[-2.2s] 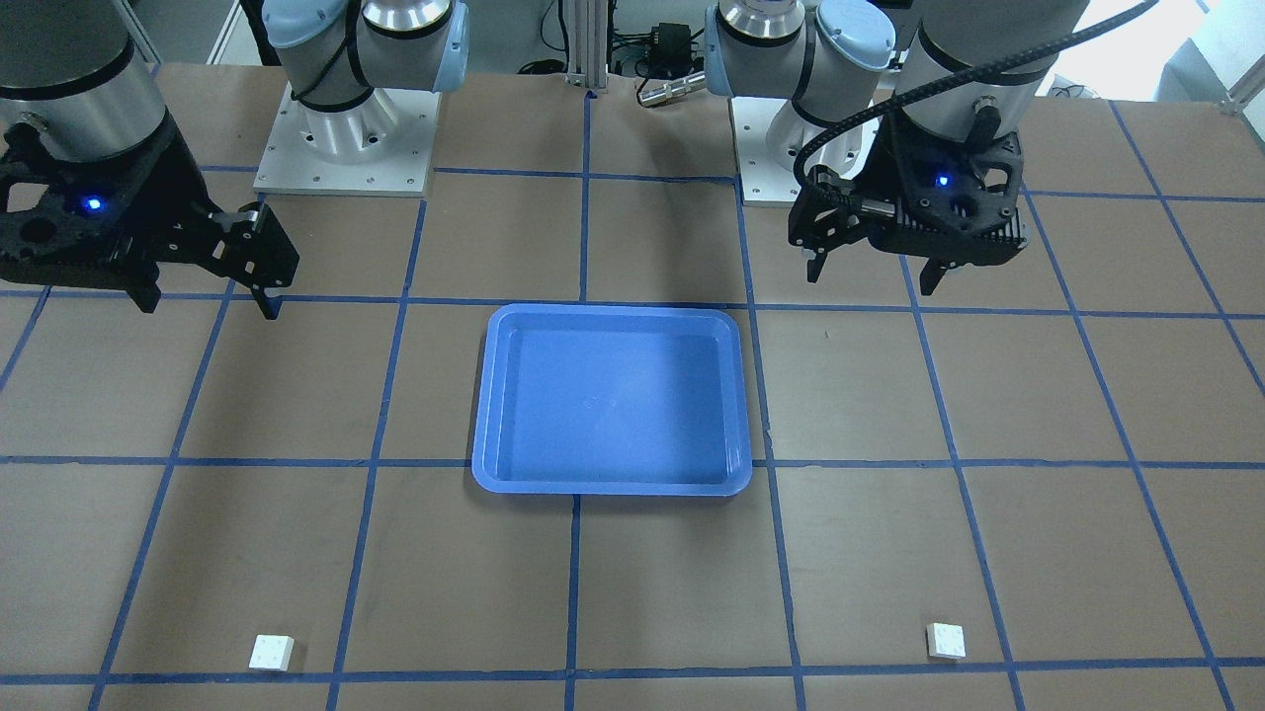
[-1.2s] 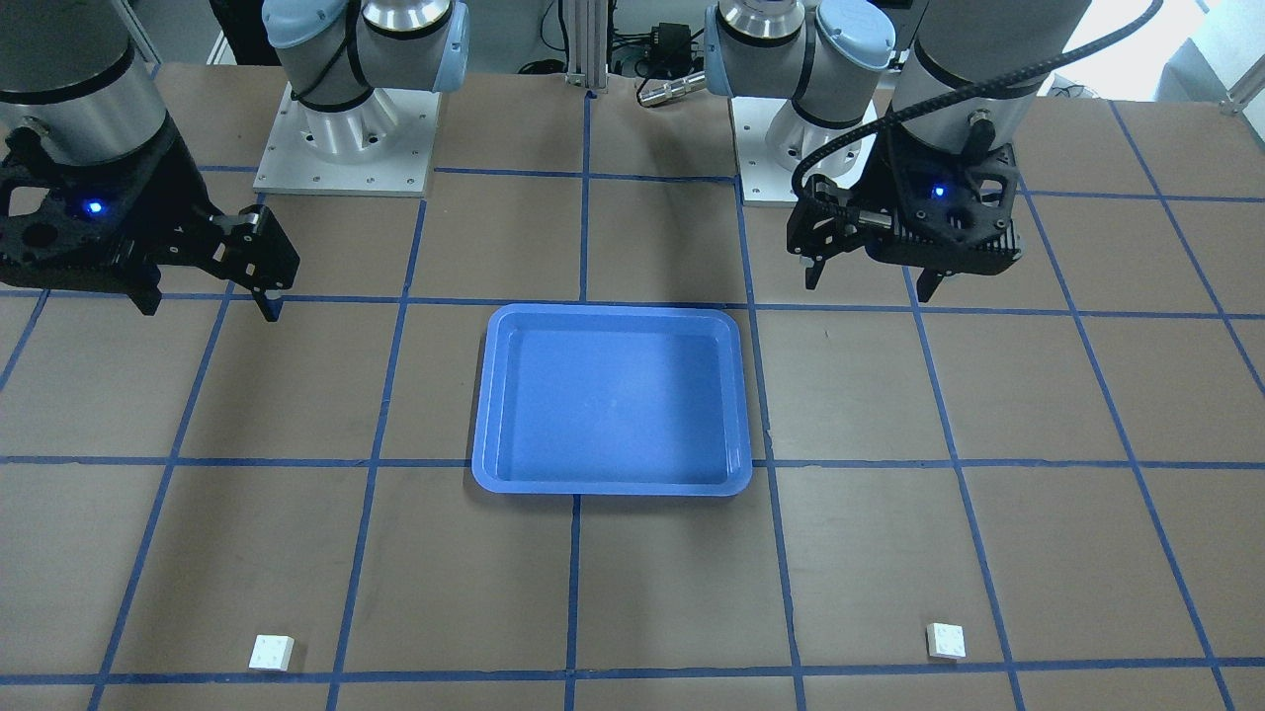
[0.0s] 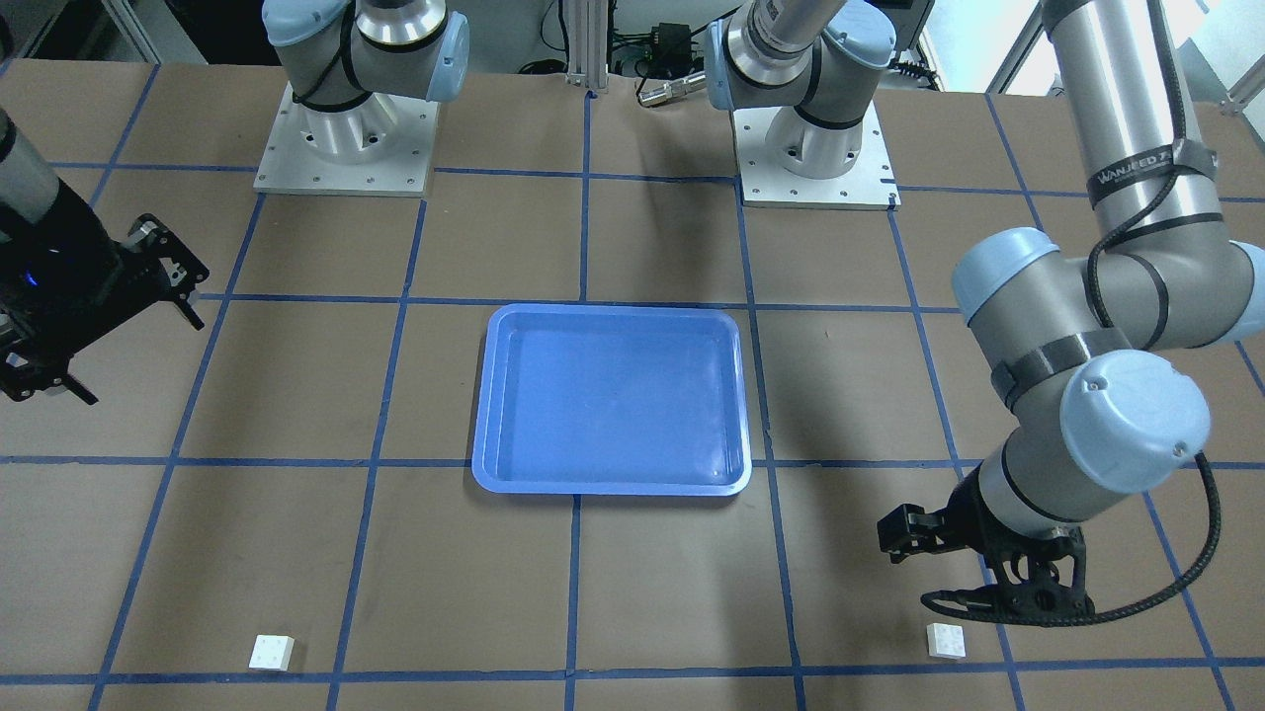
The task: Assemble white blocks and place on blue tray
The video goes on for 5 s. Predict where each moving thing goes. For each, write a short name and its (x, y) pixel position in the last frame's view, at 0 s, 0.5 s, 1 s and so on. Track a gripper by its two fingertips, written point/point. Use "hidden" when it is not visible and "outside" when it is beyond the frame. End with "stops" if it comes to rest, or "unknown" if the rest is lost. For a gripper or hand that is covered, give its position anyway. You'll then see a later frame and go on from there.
white block: (947, 640) (947, 640) (947, 640) (947, 640) (941, 634) (918, 613) (895, 592) (882, 579) hidden hidden hidden
robot's left gripper: (972, 554)/(887, 549) (985, 599)/(904, 595) (984, 629)/(905, 624) (983, 646)/(908, 639) (985, 643)/(920, 636) (961, 636)/(932, 633) (919, 596)/(889, 591) (782, 477)/(753, 472) (696, 403)/(667, 401) (644, 385)/(616, 384) (638, 399)/(612, 400)
robot's right gripper: (200, 328)/(100, 393) (118, 337)/(34, 419) (86, 431)/(28, 523) (141, 563)/(91, 654) (217, 607)/(175, 696) (254, 612)/(229, 699) (266, 616)/(246, 702) (269, 618)/(239, 706) (276, 622)/(247, 704) (276, 628)/(251, 700) (274, 643)/(259, 687)

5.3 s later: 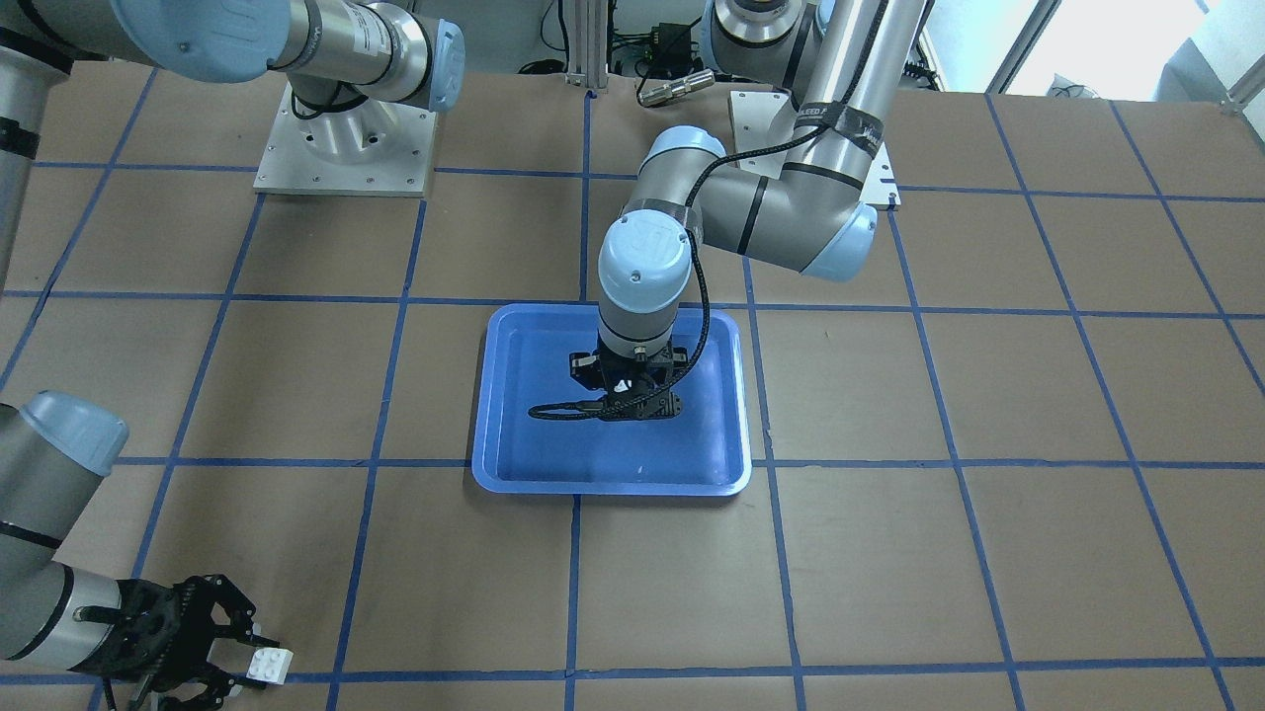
white block: (269, 666) (311, 602) (353, 539) (396, 487) (442, 452) (486, 420) (517, 414) (548, 408) (569, 404) (579, 402) (588, 400)
robot's left gripper: (637, 392)/(611, 393) (630, 393)/(605, 393) (625, 392)/(600, 392) (631, 390)/(593, 391) (642, 398)/(603, 399) (652, 395)/(646, 395) (644, 387)/(644, 387) (637, 385)/(637, 385) stops
robot's right gripper: (274, 649)/(262, 683) (296, 629)/(285, 665) (342, 543)/(335, 577) (395, 462)/(394, 491) (419, 428)/(419, 456) (485, 412)/(486, 437) (539, 393)/(541, 418) (554, 389)/(555, 412) (566, 398)/(567, 421) (574, 397)/(574, 420) (583, 394)/(585, 416)

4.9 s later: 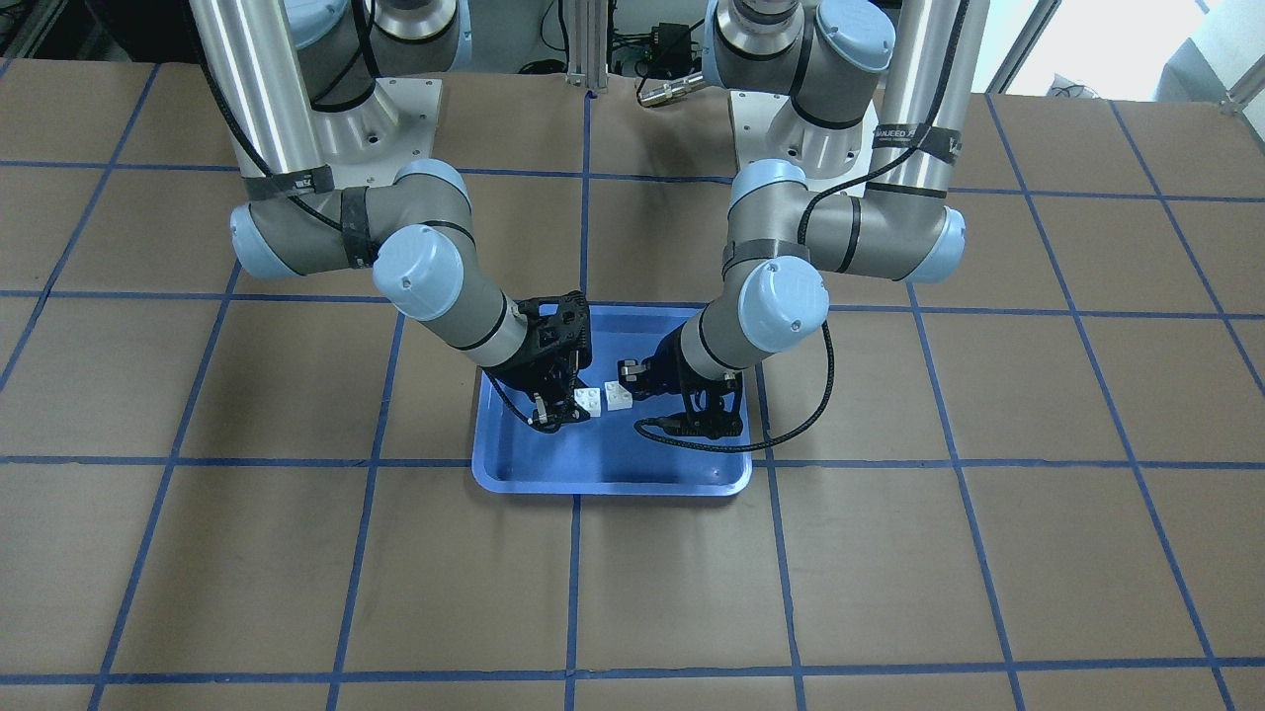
robot's right gripper: (583, 393)/(584, 416) (587, 392)/(589, 415) (591, 389)/(593, 411) (587, 386)/(589, 415) (579, 370)/(582, 428) (580, 367)/(582, 425) (585, 354)/(589, 412) (586, 349)/(590, 406) (583, 337)/(586, 395) (583, 338)/(586, 397) (570, 338)/(570, 403)

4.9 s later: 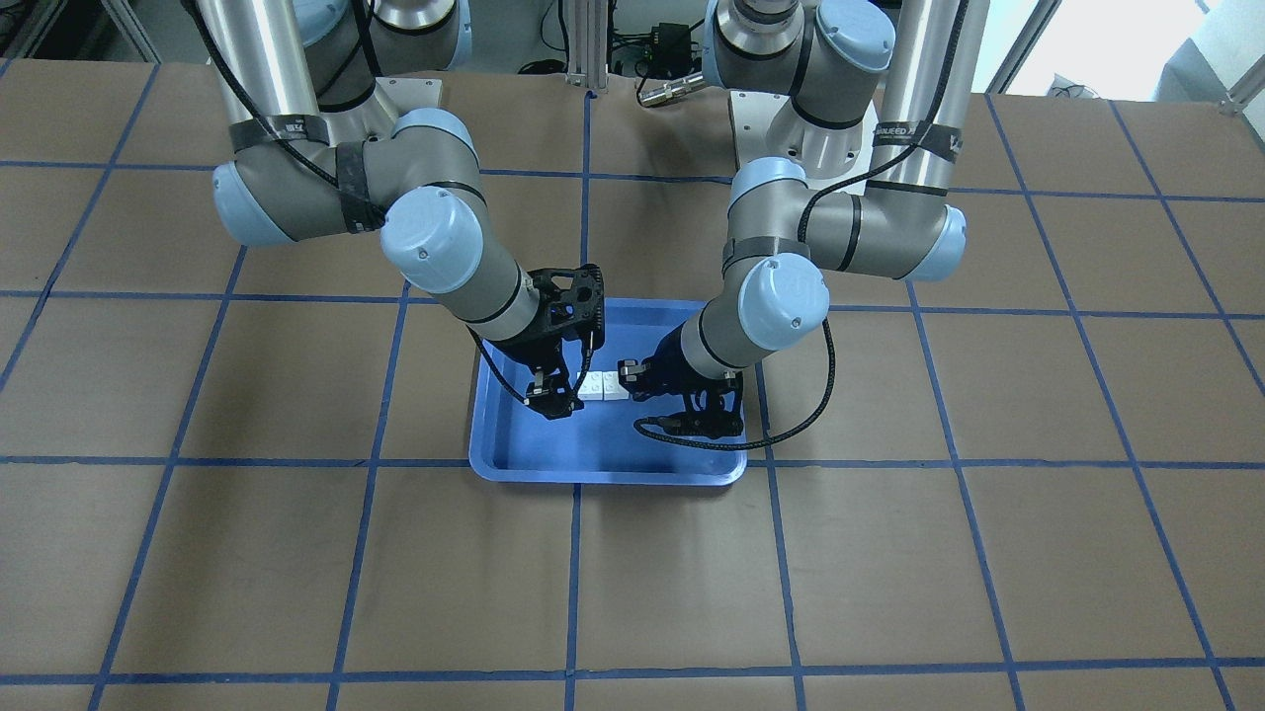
robot's left gripper: (635, 393)/(634, 393) (636, 388)/(636, 388) (633, 382)/(633, 382) (629, 379)/(628, 379) (628, 380)/(628, 380) (635, 393)/(635, 393) (675, 400)/(675, 400) (738, 358)/(737, 358) (833, 286)/(833, 285) (927, 278)/(856, 275) (941, 281)/(839, 277)
robot's right gripper: (577, 341)/(578, 404) (501, 330)/(488, 401) (378, 246)/(341, 323) (326, 197)/(254, 267) (330, 217)/(231, 262) (307, 245)/(200, 258) (323, 251)/(219, 254) (329, 254)/(226, 257) (331, 258)/(228, 262) stops

